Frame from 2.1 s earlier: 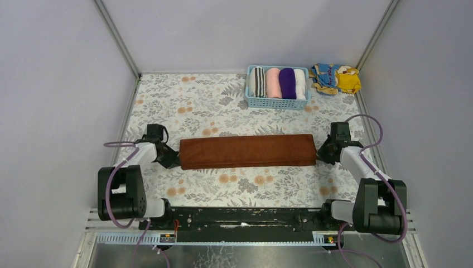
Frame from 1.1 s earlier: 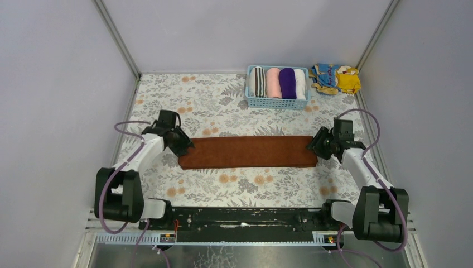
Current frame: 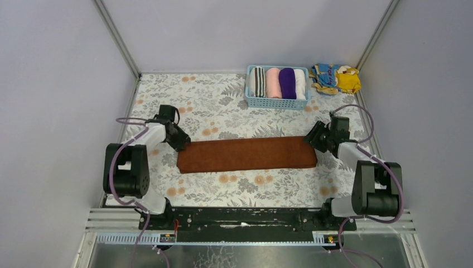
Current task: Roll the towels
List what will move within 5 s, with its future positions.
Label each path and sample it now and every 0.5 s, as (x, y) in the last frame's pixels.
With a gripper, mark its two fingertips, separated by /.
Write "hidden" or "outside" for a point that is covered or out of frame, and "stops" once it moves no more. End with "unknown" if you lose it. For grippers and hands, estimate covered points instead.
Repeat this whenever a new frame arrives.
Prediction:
brown towel: (247, 154) (245, 153) (245, 153) (245, 153) (245, 153) (271, 150) (277, 149) (266, 149) (257, 149) (254, 150) (253, 150)
left gripper: (183, 149)/(190, 141) (180, 150)/(187, 141) (169, 142)/(182, 132) (166, 141)/(180, 132) (165, 141)/(180, 132) (167, 142)/(181, 133) (178, 146)/(190, 138) (195, 152)/(206, 145) (210, 158)/(219, 153) (216, 160)/(220, 156) (217, 161)/(222, 158)
right gripper: (304, 139)/(313, 147) (306, 138)/(314, 145) (303, 145)/(313, 151) (304, 146)/(313, 150) (305, 146)/(310, 149) (326, 138)/(331, 141) (315, 133)/(320, 136) (278, 134)/(283, 136) (247, 135)/(252, 137) (237, 137)/(241, 140) (229, 142)/(235, 145)

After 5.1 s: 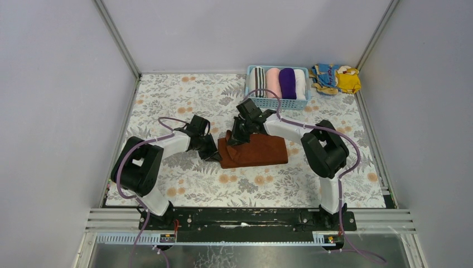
brown towel: (253, 150) (253, 150) (253, 150) (249, 152) (242, 154) (241, 154) (239, 154) (239, 153) (239, 149) (239, 146) (240, 146)
left gripper: (217, 161)/(222, 158) (214, 162)/(220, 158) (215, 155)/(224, 151) (224, 155)/(234, 151) (213, 162)/(222, 156) (211, 147)/(218, 142) (210, 154)/(218, 147) (210, 157)/(221, 150) (213, 144)/(223, 138) (216, 131)/(225, 126) (219, 133)/(229, 128)
right gripper: (228, 142)/(234, 145) (225, 147)/(235, 150) (247, 147)/(259, 151) (271, 149)/(281, 155) (270, 151)/(280, 157) (260, 137)/(272, 144) (259, 143)/(271, 150) (256, 151)/(268, 157) (247, 162)/(259, 166) (237, 173)/(250, 175) (249, 165)/(256, 171)

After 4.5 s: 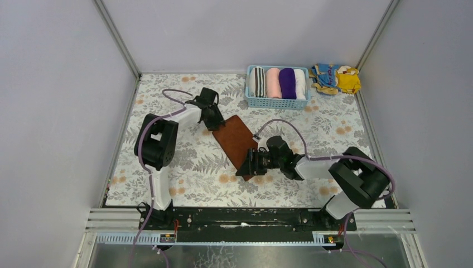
brown towel: (239, 146) (240, 146) (240, 146) (234, 146) (234, 145) (234, 146) (232, 149) stops
left gripper: (217, 130)/(225, 125) (220, 133)/(229, 129) (223, 135)/(235, 131) (217, 138)/(231, 134) (193, 159)/(208, 150) (189, 171)/(205, 160) (192, 177)/(207, 163) (196, 181)/(207, 167) (199, 178)/(205, 169) (200, 175)/(205, 168) (200, 173)/(205, 167)
right gripper: (236, 174)/(250, 175) (249, 165)/(257, 171) (257, 159)/(260, 169) (237, 170)/(243, 180) (229, 168)/(242, 181) (227, 170)/(241, 180) (222, 169)/(233, 179) (214, 174)/(225, 185) (207, 177)/(222, 190) stops

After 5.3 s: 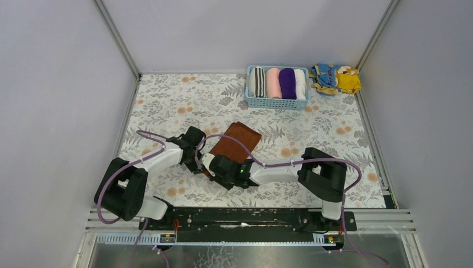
left gripper: (200, 172)/(205, 167) (198, 171)/(205, 164) (193, 168)/(206, 157) (196, 172)/(207, 161) (198, 177)/(208, 165) stops
right gripper: (211, 177)/(224, 187) (219, 175)/(225, 185) (229, 175)/(229, 183) (230, 175)/(229, 183) (231, 175)/(229, 182) (231, 175)/(229, 181) (231, 170)/(231, 177) (219, 171)/(221, 183) (218, 172)/(225, 185) (217, 174)/(229, 188) (213, 179)/(230, 192)

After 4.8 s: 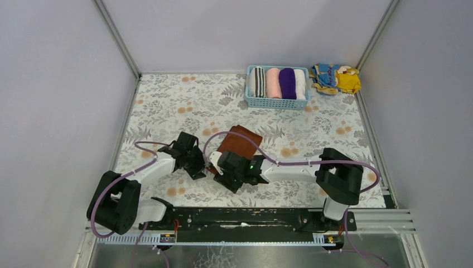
left gripper: (205, 177)/(211, 167) (205, 177)/(211, 167) (205, 177)/(211, 167) (201, 177)/(208, 167) (195, 175)/(207, 162) (201, 173)/(212, 161) (206, 171)/(215, 162) (207, 170)/(215, 163) (207, 170)/(215, 163) (203, 170)/(213, 159) (200, 171)/(213, 158)
right gripper: (214, 178)/(231, 191) (211, 182)/(230, 193) (212, 183)/(230, 193) (213, 178)/(227, 187) (227, 176)/(227, 183) (230, 175)/(228, 182) (229, 173)/(228, 181) (218, 175)/(226, 187) (208, 182)/(220, 193) (217, 175)/(223, 186) (232, 175)/(230, 182)

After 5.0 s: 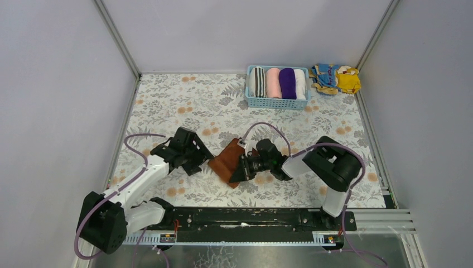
left gripper: (200, 171)/(214, 158) (207, 172)/(219, 161) (211, 171)/(220, 162) (210, 171)/(220, 162) (208, 171)/(219, 160) (204, 170)/(216, 158) (207, 170)/(220, 159) (213, 170)/(225, 161) (214, 170)/(225, 161) (214, 170)/(225, 161) (210, 167)/(222, 156)
right gripper: (233, 175)/(230, 182) (235, 173)/(232, 179) (231, 164)/(232, 171) (220, 178)/(233, 188) (217, 180)/(232, 190) (227, 175)/(230, 183) (234, 173)/(231, 181) (233, 172)/(232, 181) (221, 172)/(233, 188) (214, 178)/(230, 192) (224, 169)/(238, 184)

